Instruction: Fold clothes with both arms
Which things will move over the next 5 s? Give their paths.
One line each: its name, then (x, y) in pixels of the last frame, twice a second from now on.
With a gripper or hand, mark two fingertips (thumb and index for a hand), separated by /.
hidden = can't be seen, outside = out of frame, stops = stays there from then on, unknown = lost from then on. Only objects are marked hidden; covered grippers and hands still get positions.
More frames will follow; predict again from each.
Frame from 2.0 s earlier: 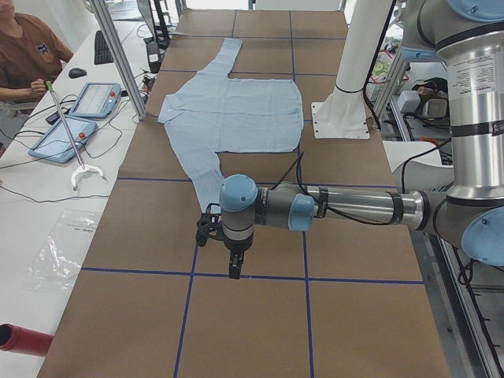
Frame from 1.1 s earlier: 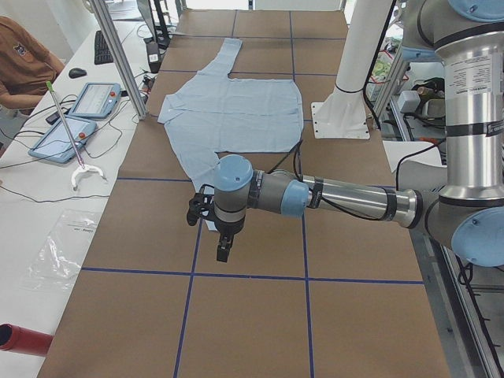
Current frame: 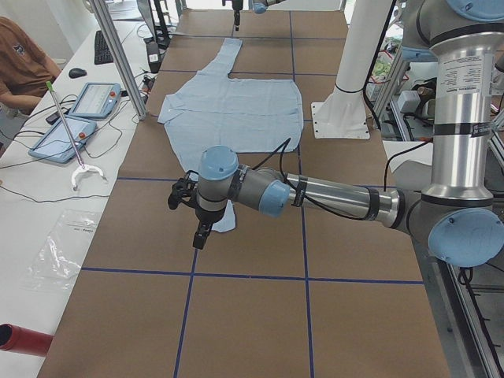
robot's left gripper: (200, 246)/(211, 221) (199, 245)/(211, 220) (199, 245)/(210, 220) (199, 244)/(210, 220) (198, 244)/(210, 220) (198, 245)/(209, 220) (198, 246)/(209, 221) (199, 248)/(210, 223) (199, 254)/(210, 229) (197, 260)/(208, 235) (197, 260)/(207, 235)
robot's right gripper: (237, 32)/(237, 26) (236, 40)/(235, 33) (238, 42)/(237, 36) (239, 43)/(238, 38) (239, 44)/(238, 40) (237, 42)/(237, 42) (231, 41)/(230, 41) (216, 48)/(216, 48) (208, 75)/(208, 74) (209, 100)/(209, 100) (209, 114)/(209, 113)

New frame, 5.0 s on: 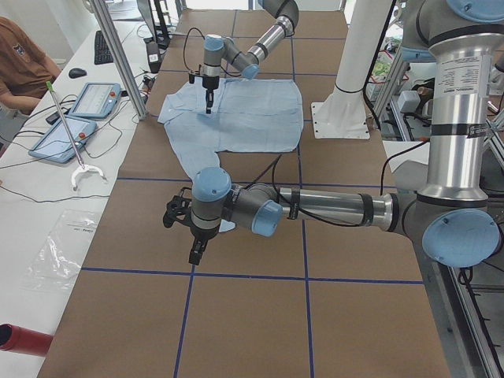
robot's left gripper: (196, 260)/(206, 234) (192, 258)/(202, 232) (193, 239)/(198, 215) (215, 229)/(216, 208) (221, 235)/(222, 217) (220, 233)/(221, 220) (219, 233)/(220, 222) (219, 234)/(220, 224) (219, 228)/(219, 227) (219, 210)/(219, 210) (211, 157)/(211, 157)
robot's right gripper: (209, 114)/(209, 114) (211, 123)/(211, 119) (214, 115)/(213, 106) (216, 90)/(215, 80) (218, 77)/(217, 68) (218, 76)/(217, 67) (218, 76)/(217, 67) (218, 76)/(217, 67) (218, 76)/(217, 67) (219, 70)/(218, 62) (221, 61)/(219, 52)

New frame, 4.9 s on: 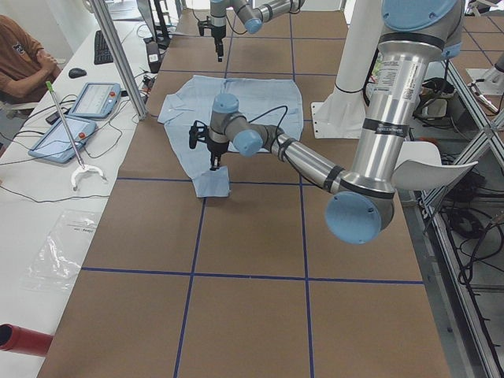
onlooker's hand: (43, 52)/(50, 55) (51, 65)/(58, 66) outside outside outside outside outside outside outside outside outside
robot's left gripper: (213, 171)/(213, 171) (210, 117)/(210, 117) (207, 80)/(207, 80) (198, 69)/(198, 68) (201, 65)/(201, 64) (207, 71)/(207, 70) (212, 80)/(212, 80) (220, 86)/(220, 85) (223, 81)/(222, 74) (224, 86)/(221, 70) (232, 101)/(230, 85)
robot's right gripper: (221, 63)/(218, 54) (225, 56)/(222, 47) (226, 55)/(224, 46) (227, 54)/(224, 45) (227, 54)/(224, 46) (227, 55)/(224, 46) (226, 55)/(224, 46) (226, 55)/(223, 46) (226, 55)/(224, 46) (227, 54)/(224, 45) (240, 60)/(239, 53)

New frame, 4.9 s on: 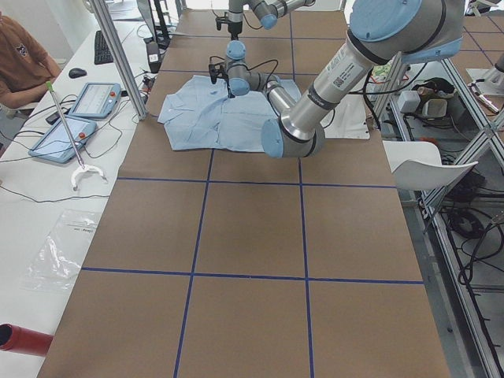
robot's left gripper: (230, 97)/(227, 81) (244, 110)/(242, 94) (251, 112)/(250, 95) (251, 111)/(251, 94) (252, 111)/(251, 94) (252, 111)/(251, 94) (252, 112)/(251, 95) (261, 124)/(260, 107) (280, 139)/(278, 126) (283, 152)/(281, 140) (289, 152)/(286, 142)
robot's right gripper: (235, 58)/(234, 50) (260, 70)/(259, 63) (280, 79)/(279, 73) (285, 83)/(284, 76) (286, 84)/(285, 79) (288, 85)/(287, 81) (289, 83)/(289, 83) stops

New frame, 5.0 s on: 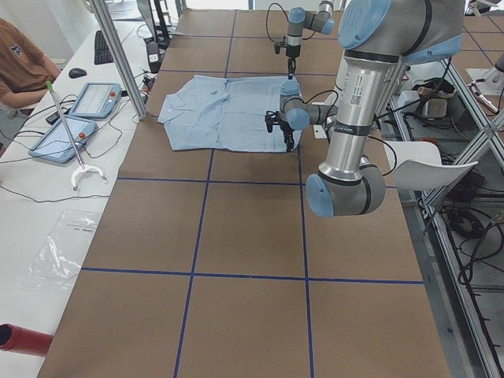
light blue shirt: (232, 115) (232, 114) (232, 113) (232, 112) (233, 111) (232, 111) (229, 111) (226, 110) (222, 110) (214, 110) (206, 110)
robot's left gripper: (289, 152)/(286, 143) (288, 151)/(287, 147) (288, 147)/(288, 147) (292, 145)/(292, 145) (292, 143)/(292, 143) (286, 144)/(286, 143) (282, 143)/(282, 143) (282, 141)/(282, 141) (264, 126)/(264, 126) (240, 123)/(240, 123) (217, 119)/(217, 119)
robot's right gripper: (290, 80)/(290, 80) (290, 80)/(290, 80) (289, 79)/(289, 79) (285, 75)/(285, 75) (280, 68)/(280, 68) (278, 65)/(278, 65) (276, 63)/(276, 63) (274, 61)/(274, 61) (266, 60)/(266, 60) (243, 52)/(243, 52) (219, 50)/(219, 50)

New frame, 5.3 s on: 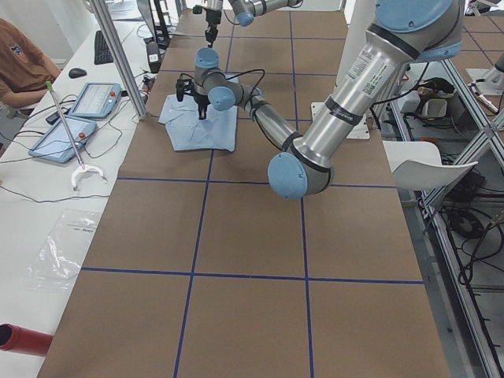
light blue shirt: (202, 110) (202, 111) (202, 112) (202, 113) (202, 113) (202, 113) (202, 113) (202, 113) (207, 111) (218, 104) (230, 98)
robot's left gripper: (201, 119)/(201, 119) (190, 124)/(190, 124) (184, 133)/(184, 133) (183, 136)/(183, 132) (182, 140)/(183, 124) (184, 139)/(185, 122) (185, 138)/(186, 121) (185, 140)/(186, 122) stops
robot's right gripper: (210, 51)/(210, 51) (203, 55)/(203, 55) (199, 62)/(199, 62) (197, 64)/(198, 64) (198, 68)/(203, 64) (223, 77)/(227, 72) (233, 83)/(235, 77) (232, 83)/(235, 77) (233, 80)/(233, 79) (245, 72)/(245, 72) (274, 65)/(274, 65)

